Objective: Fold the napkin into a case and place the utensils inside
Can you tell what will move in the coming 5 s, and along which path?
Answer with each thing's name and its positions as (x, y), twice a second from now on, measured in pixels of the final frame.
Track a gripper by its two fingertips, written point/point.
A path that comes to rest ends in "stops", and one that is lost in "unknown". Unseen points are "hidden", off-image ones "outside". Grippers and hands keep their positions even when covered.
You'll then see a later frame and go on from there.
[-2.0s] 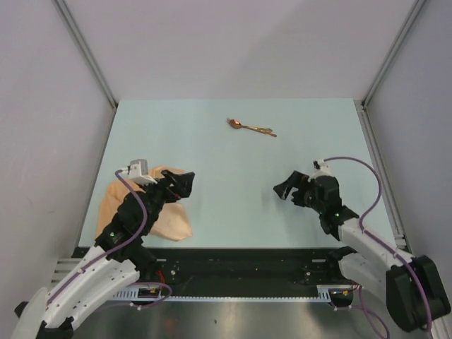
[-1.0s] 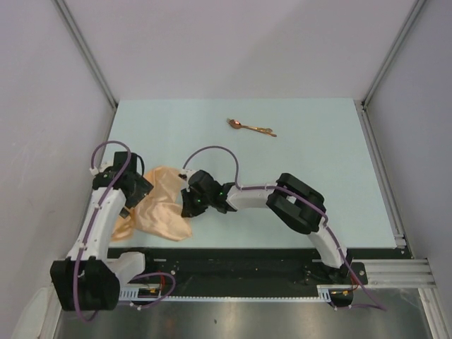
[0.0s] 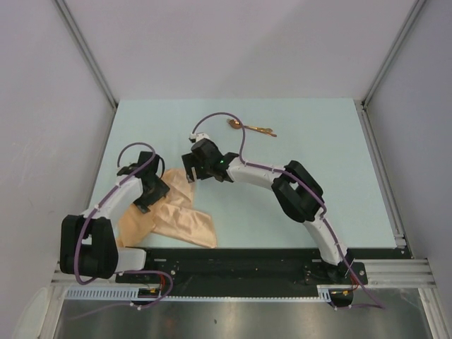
peach satin napkin: (164, 210) (165, 210) (167, 205) (153, 186) (130, 186) (159, 184) (172, 194) stops
robot's left gripper: (149, 209)/(163, 197) (156, 213)/(166, 204) (150, 193)/(150, 193) (97, 160)/(97, 160) (28, 147)/(28, 147) (123, 110)/(125, 109) (140, 127)/(154, 123) (174, 152)/(188, 153) (169, 156)/(177, 156) (144, 132)/(146, 132) (121, 119)/(140, 117)
robot's right gripper: (188, 177)/(206, 172) (191, 178)/(199, 174) (203, 171)/(203, 171) (187, 150)/(187, 150) (184, 171)/(184, 171) (217, 120)/(217, 120) (224, 132)/(239, 127) (219, 158)/(233, 154) (218, 161)/(232, 158) (211, 160)/(225, 157) (216, 155)/(230, 154)

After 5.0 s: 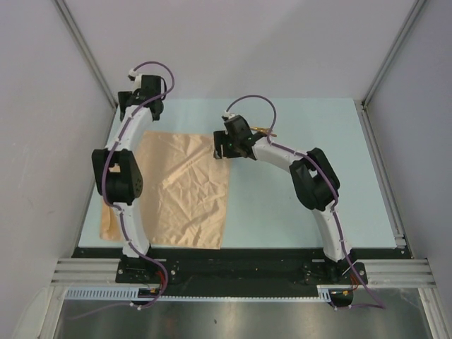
robot's left gripper: (121, 119)/(140, 117) (149, 160)/(164, 155) (137, 165)/(150, 155) (120, 198)/(129, 185) (88, 203)/(99, 186) (100, 212)/(110, 202) (115, 213)/(117, 212) (82, 218)/(93, 204) (98, 213)/(100, 211) (113, 203)/(113, 203) (99, 208)/(99, 208)
robot's right gripper: (216, 155)/(230, 154) (224, 142)/(236, 142) (226, 142)/(228, 142) (227, 137)/(236, 134) (205, 131)/(220, 126) (210, 202)/(225, 196) (209, 194)/(224, 189) (212, 205)/(227, 200) (214, 207)/(228, 202) (219, 202)/(233, 197) (218, 204)/(234, 201)

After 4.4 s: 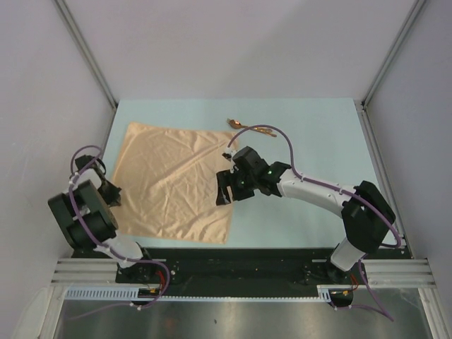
peach satin napkin: (174, 184) (174, 184) (174, 184) (174, 184) (174, 184) (173, 184) (172, 184) (172, 184) (174, 183) (160, 182) (149, 188)
robot's left gripper: (118, 204)/(118, 204) (98, 208)/(98, 208) (90, 223)/(96, 204) (90, 232)/(96, 217) (92, 232)/(97, 221) (95, 223)/(95, 223) (98, 223)/(98, 223) (98, 225)/(98, 225) (97, 225)/(97, 225) (88, 196)/(88, 196) (18, 125)/(18, 125)
robot's right gripper: (218, 203)/(232, 199) (218, 203)/(233, 199) (212, 223)/(231, 216) (212, 227)/(232, 221) (212, 225)/(231, 220) (211, 231)/(231, 227) (215, 236)/(230, 234) (219, 236)/(228, 235) (227, 234)/(227, 234) (223, 214)/(223, 214) (217, 200)/(217, 200)

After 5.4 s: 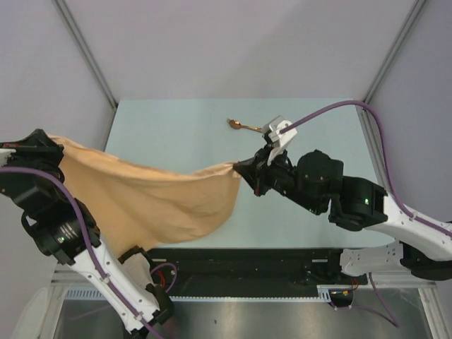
peach satin napkin: (145, 199) (143, 180) (141, 203) (166, 191) (177, 182) (186, 178) (185, 188) (184, 192) stops
robot's left gripper: (36, 128)/(36, 128) (32, 126)/(32, 126) (10, 131)/(10, 131) (84, 114)/(84, 114) (123, 125)/(123, 125) (124, 131)/(124, 131) (121, 171)/(121, 171) (123, 191)/(123, 191) (122, 197)/(122, 197) (122, 200)/(122, 200) (121, 205)/(121, 205)
robot's right gripper: (234, 164)/(234, 164) (223, 177)/(223, 177) (227, 193)/(227, 193) (240, 131)/(240, 131) (234, 125)/(234, 125) (236, 132)/(236, 132) (233, 179)/(233, 179) (241, 198)/(241, 198) (239, 204)/(239, 204) (240, 209)/(240, 209) (239, 215)/(239, 215)

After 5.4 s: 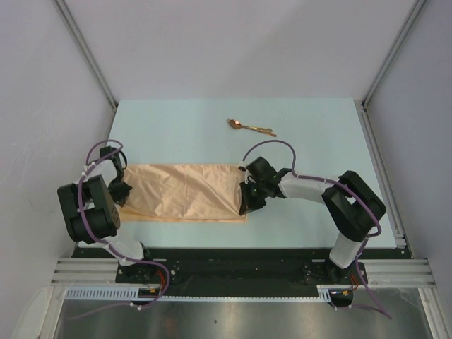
robot's left gripper: (122, 205)/(122, 205) (116, 208)/(123, 202) (122, 197)/(129, 189) (134, 202)/(134, 202) (124, 211)/(129, 206) (116, 220)/(122, 211) (120, 218)/(122, 216) stops
robot's right gripper: (241, 213)/(241, 213) (238, 213)/(242, 213) (235, 205)/(249, 201) (234, 211)/(240, 209) (239, 218)/(243, 217) (241, 205)/(247, 205) (239, 205)/(245, 204) (239, 205)/(245, 205) (238, 210)/(244, 209) stops

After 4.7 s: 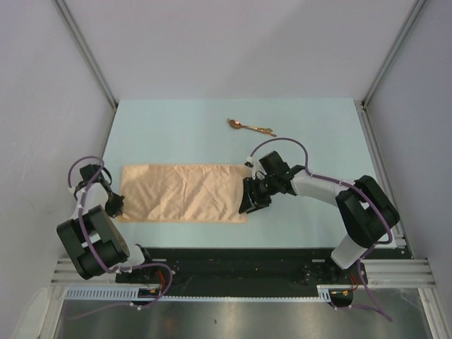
robot's left gripper: (120, 213)/(120, 213) (120, 218)/(120, 218) (120, 220)/(120, 220) (119, 222)/(119, 221) (121, 202)/(126, 192) (139, 164)/(139, 164) (139, 167)/(139, 167) (135, 169)/(135, 169) (127, 170)/(127, 170) (120, 168)/(121, 166) (167, 163)/(173, 160)
robot's right gripper: (239, 212)/(246, 212) (239, 213)/(246, 212) (239, 215)/(245, 215) (238, 216)/(243, 216) (233, 198)/(242, 197) (236, 164)/(238, 165) (235, 165)/(235, 165) (236, 168)/(237, 168) (237, 168)/(237, 168) (236, 165)/(237, 166) (230, 162)/(250, 163)

